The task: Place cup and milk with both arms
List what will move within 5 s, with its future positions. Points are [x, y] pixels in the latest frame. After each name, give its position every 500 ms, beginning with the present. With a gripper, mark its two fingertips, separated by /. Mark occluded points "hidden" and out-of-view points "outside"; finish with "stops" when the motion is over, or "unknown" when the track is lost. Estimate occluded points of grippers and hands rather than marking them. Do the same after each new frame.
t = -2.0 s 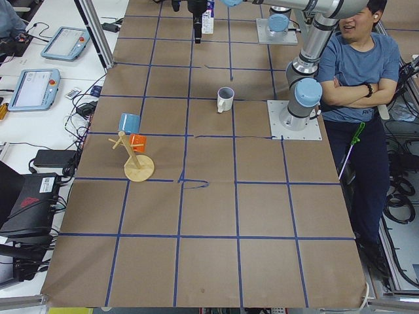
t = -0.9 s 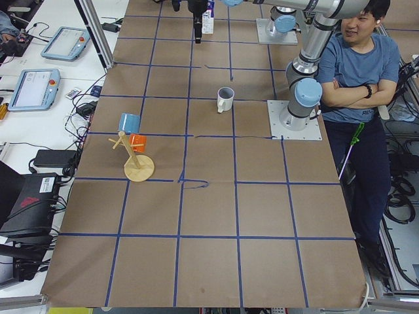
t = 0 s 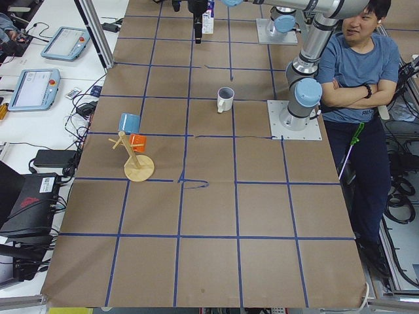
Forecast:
robot's left gripper: [198, 44]/[197, 31] [198, 44]/[197, 31] [201, 46]/[200, 33] [202, 50]/[201, 38] [203, 51]/[201, 39] [203, 52]/[201, 40] [205, 58]/[202, 45] [221, 70]/[217, 58] [229, 83]/[226, 70] [232, 89]/[231, 79] [230, 90]/[231, 82]
robot's right gripper: outside outside outside outside outside outside [207, 5]/outside [208, 8]/[207, 1] [207, 10]/[207, 3] [208, 10]/[208, 5] [206, 6]/[206, 3]

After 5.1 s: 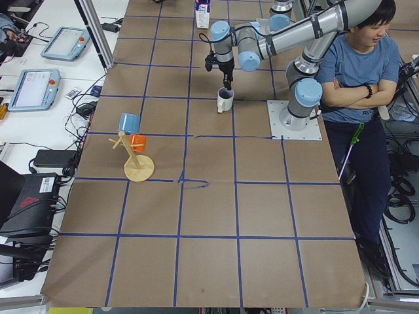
white mug: [225, 99] [226, 100] [225, 99] [217, 91] [213, 80] [200, 68] [187, 56] [188, 57] stops
white and blue milk carton: [203, 12] [200, 10] [198, 8] [197, 7] [195, 7] hidden hidden hidden hidden hidden hidden
robot's left gripper: [230, 91]/[231, 83] [230, 92]/[231, 88] [230, 90]/[230, 90] [219, 81]/[219, 80] [211, 67]/[211, 67] [191, 52]/[190, 51] [183, 47]/[183, 46] [188, 49]/[188, 48] [189, 49]/[185, 45] [186, 44]/[180, 33] [193, 47]/[190, 34]
robot's right gripper: [204, 3]/[204, 0] outside outside outside outside outside outside outside outside [197, 0]/outside [193, 12]/[193, 8]

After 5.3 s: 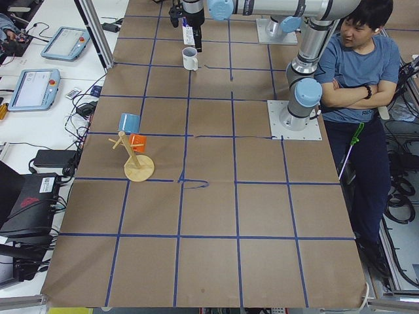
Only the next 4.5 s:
white and blue milk carton: [189, 30] [188, 36] [187, 40] stops
robot's left gripper: [199, 52]/[198, 38] [199, 61]/[198, 48] [195, 62]/[194, 49] [187, 54]/[186, 40] [188, 52]/[188, 38] stops
robot's right gripper: [193, 19]/[193, 15] [192, 26]/[191, 23] [190, 31]/[190, 28] [189, 33]/[189, 30] [188, 35]/[188, 32] [190, 35]/[190, 32] [189, 35]/[190, 29] [185, 18]/[187, 11] outside outside

